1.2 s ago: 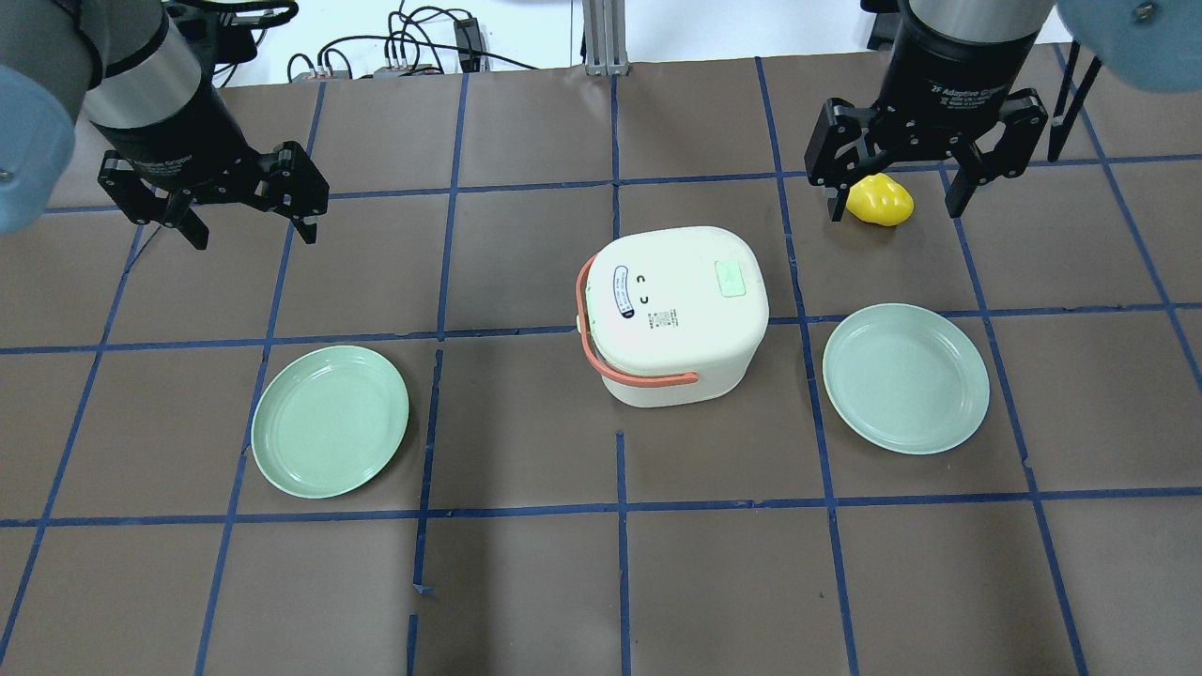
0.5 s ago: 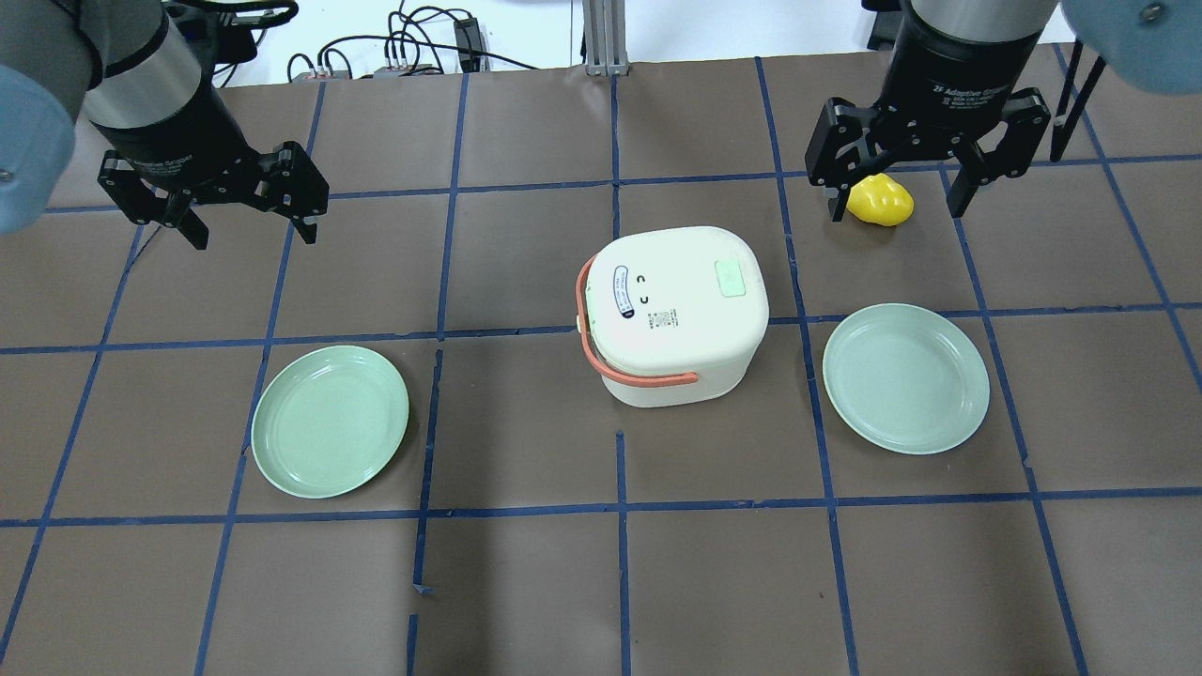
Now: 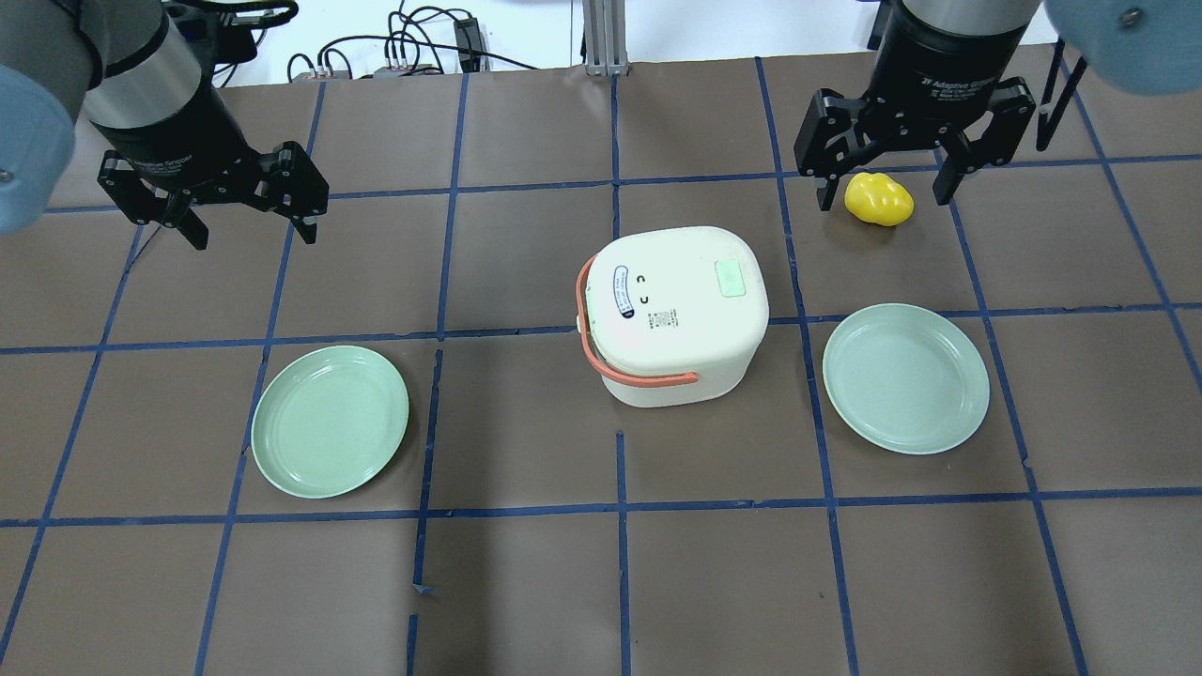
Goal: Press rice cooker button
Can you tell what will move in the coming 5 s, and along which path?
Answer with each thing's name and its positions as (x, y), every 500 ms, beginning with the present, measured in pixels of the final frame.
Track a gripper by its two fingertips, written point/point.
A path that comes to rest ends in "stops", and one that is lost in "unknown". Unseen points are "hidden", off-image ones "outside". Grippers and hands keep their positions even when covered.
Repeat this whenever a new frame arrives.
robot's right gripper: (828, 203)/(936, 198) (759, 207)/(857, 205) (742, 215)/(823, 217) (748, 250)/(751, 250) (742, 247)/(743, 247) (739, 247)/(740, 247) (736, 254)/(737, 254) (735, 263)/(735, 263) (735, 268)/(736, 268) (723, 244)/(732, 245) (725, 154)/(792, 154)

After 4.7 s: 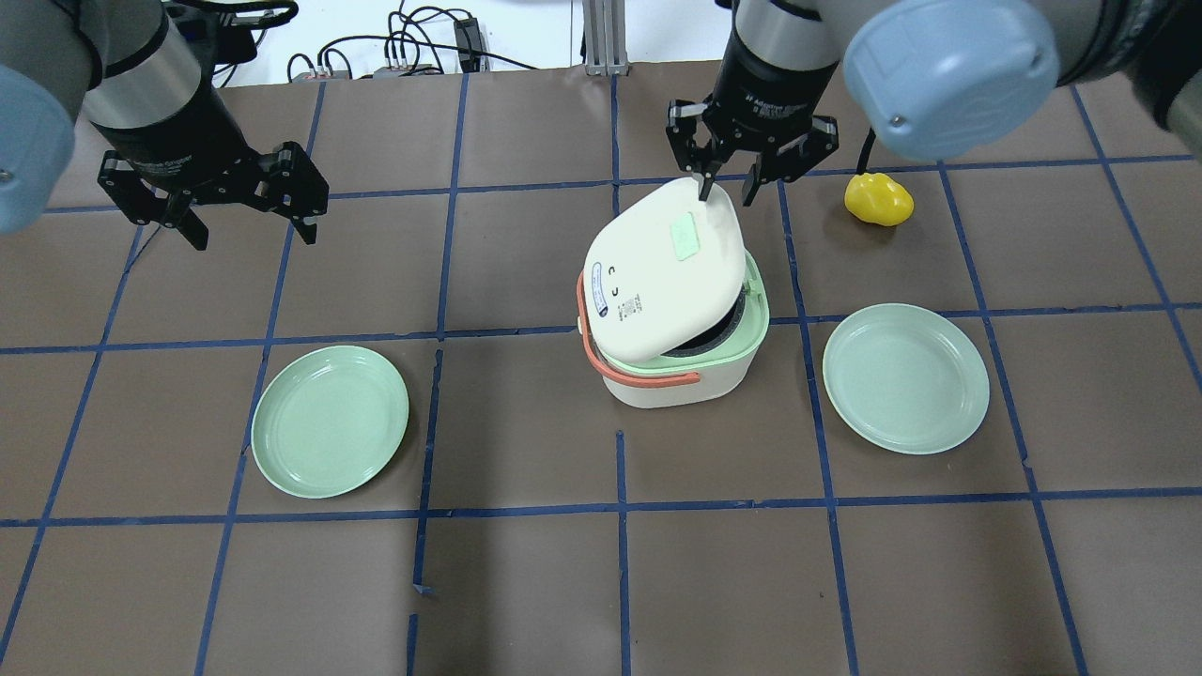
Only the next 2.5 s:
robot's right gripper: (709, 199)/(740, 202) (759, 140)/(861, 129) (821, 169)/(925, 156) (835, 200)/(936, 184) stops

